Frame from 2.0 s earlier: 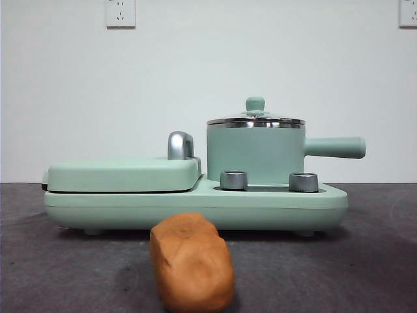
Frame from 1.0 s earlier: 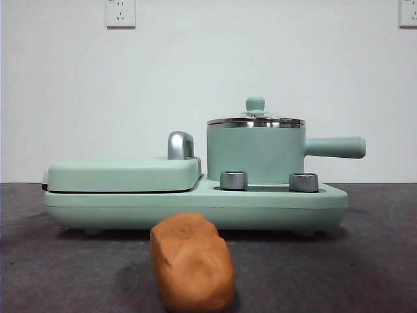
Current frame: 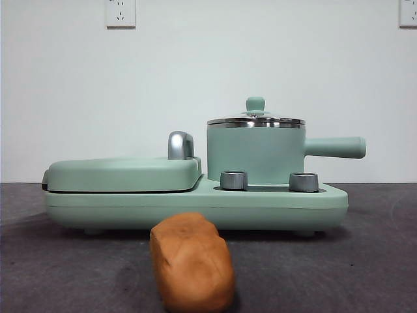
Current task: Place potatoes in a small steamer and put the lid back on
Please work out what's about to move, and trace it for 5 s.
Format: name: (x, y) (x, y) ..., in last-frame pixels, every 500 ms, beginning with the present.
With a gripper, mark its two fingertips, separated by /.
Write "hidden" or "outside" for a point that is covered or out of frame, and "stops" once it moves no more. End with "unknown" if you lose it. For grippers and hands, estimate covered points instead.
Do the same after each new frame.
glass lid with green knob: (256, 116) (256, 116) (256, 116) (256, 116) (256, 116) (256, 116) (256, 116) (256, 116) (257, 114) (246, 104) (177, 71)
left gripper: outside outside (110, 33)/(156, 0) (129, 51)/(177, 2) (163, 64)/(213, 22) (212, 87)/(260, 62) (242, 104)/(280, 93) (249, 109)/(275, 106) (249, 105)/(269, 103) (238, 94)/(256, 91) (168, 57)/(187, 56)
right gripper: outside outside outside outside outside outside outside outside outside (375, 35)/(416, 85) (228, 87)/(301, 127)

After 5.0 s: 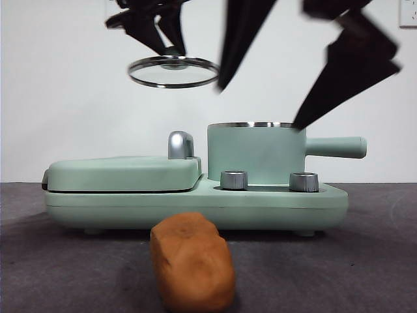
orange-brown potato: (192, 262) (192, 262) (193, 261) (208, 232) (217, 92) (253, 77) (257, 127) (262, 127) (267, 129) (264, 133) hidden
glass lid with green knob: (173, 70) (136, 69) (135, 69) (133, 69) (122, 71) (119, 72) (123, 72) (124, 72) (124, 72) (125, 72) (136, 71)
left gripper: (165, 55)/(184, 55) (127, 55)/(147, 55) (126, 55)/(147, 55) (125, 55)/(146, 56) (113, 56)/(134, 57) (111, 57)/(132, 58) (115, 57)/(136, 58) (116, 57)/(137, 58) (116, 57)/(137, 59) (117, 57)/(138, 59) (128, 56)/(149, 57)
right gripper: (220, 89)/(295, 129) (134, 203)/(229, 212) (136, 290)/(231, 280) (173, 261)/(227, 241) (194, 108)/(236, 98) (234, 86)/(264, 83) (240, 137)/(267, 134) (244, 137)/(271, 134) (249, 139)/(277, 137) (247, 142)/(278, 140) (255, 100)/(298, 101)

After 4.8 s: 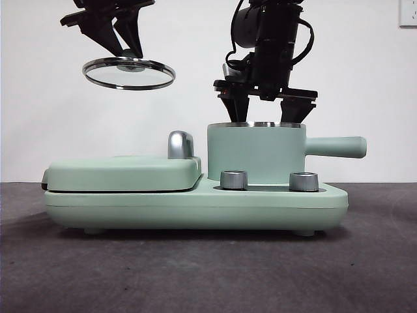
glass lid with green knob: (129, 72) (145, 71) (194, 63) (240, 80) (255, 104) (257, 112) (257, 115) stops
left gripper: (121, 57)/(141, 58) (137, 55)/(158, 57) (184, 46)/(205, 47) (229, 66)/(251, 64) (246, 93)/(265, 90) (249, 102)/(268, 100) (248, 108)/(267, 105) (248, 108)/(267, 106) (247, 108)/(266, 107) (246, 109)/(266, 108) (206, 58)/(248, 41)
right gripper: (241, 142)/(285, 141) (273, 49)/(316, 52) (368, 0)/(397, 8) outside outside outside outside outside outside outside outside

